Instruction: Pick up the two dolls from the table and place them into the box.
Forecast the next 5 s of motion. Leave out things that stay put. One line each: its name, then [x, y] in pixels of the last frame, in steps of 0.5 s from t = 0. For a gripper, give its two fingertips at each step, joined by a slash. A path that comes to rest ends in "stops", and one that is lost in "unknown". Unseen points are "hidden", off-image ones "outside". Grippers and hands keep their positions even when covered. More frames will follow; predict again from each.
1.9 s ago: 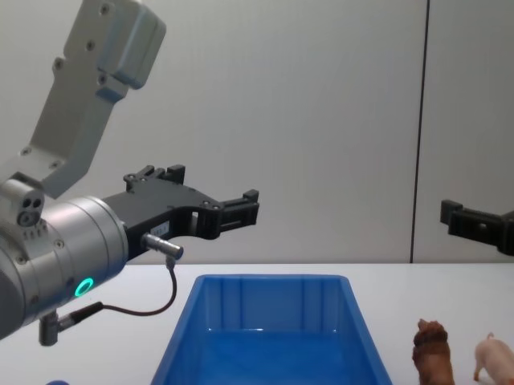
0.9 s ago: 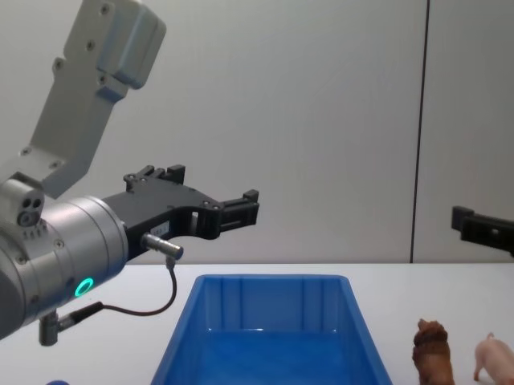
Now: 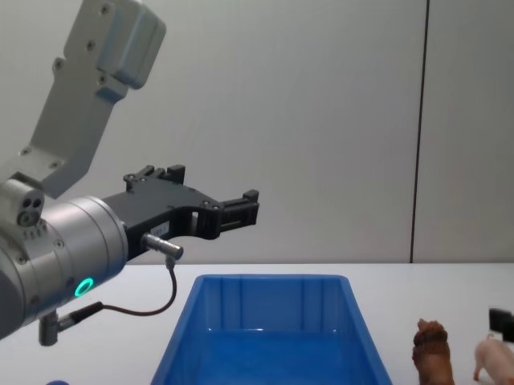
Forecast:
pink toy pig: [499, 363] [499, 363] [496, 347] [493, 331] [453, 305] [390, 272] [318, 277] [241, 351] stops
right gripper: [494, 320]/[512, 314] [479, 367]/[512, 357] [481, 354]/[511, 345] [484, 341]/[509, 332] [447, 315]/[469, 307] [382, 280]/[406, 273] [320, 257]/[350, 249] [297, 263]/[348, 252] [334, 260]/[394, 249] [379, 289]/[441, 280] [398, 322]/[454, 318]

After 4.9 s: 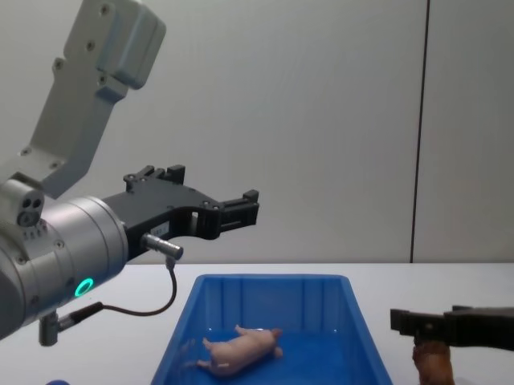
brown toy lion: [433, 359] [433, 359] [434, 340] [412, 279] [354, 293] [316, 336] [316, 356] stops
left gripper: [177, 174]/[252, 202] [177, 174]/[252, 202] [177, 174]/[252, 202] [177, 174]/[252, 202] [177, 174]/[252, 202] [177, 174]/[252, 202] [177, 174]/[252, 202] [171, 177]/[245, 205] [140, 195]/[217, 223] [67, 261]/[149, 288] [26, 328]/[111, 352]
right gripper: [396, 319]/[457, 314] [406, 333]/[443, 332] [409, 307]/[440, 307] [392, 241]/[418, 241] [337, 211]/[370, 210] [291, 210]/[332, 209] [310, 221]/[358, 221] [351, 225]/[404, 227] [376, 227]/[430, 229] [382, 227]/[436, 229] [383, 228]/[438, 229]

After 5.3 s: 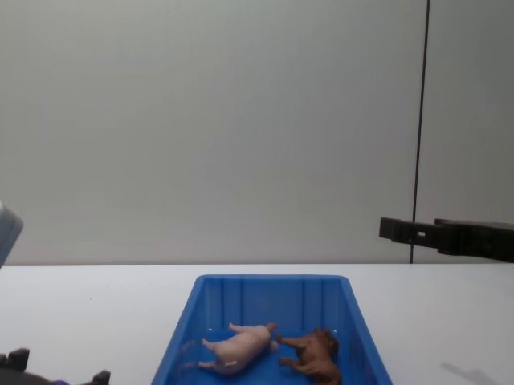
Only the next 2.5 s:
blue ball: [57, 383] [57, 383] [55, 383] [97, 331] [189, 287] [259, 367]
left gripper: [20, 359]/[103, 382] [22, 381]/[103, 383] [35, 383]/[81, 383] [85, 321]/[128, 337] [176, 250]/[219, 268] [233, 222]/[297, 251]

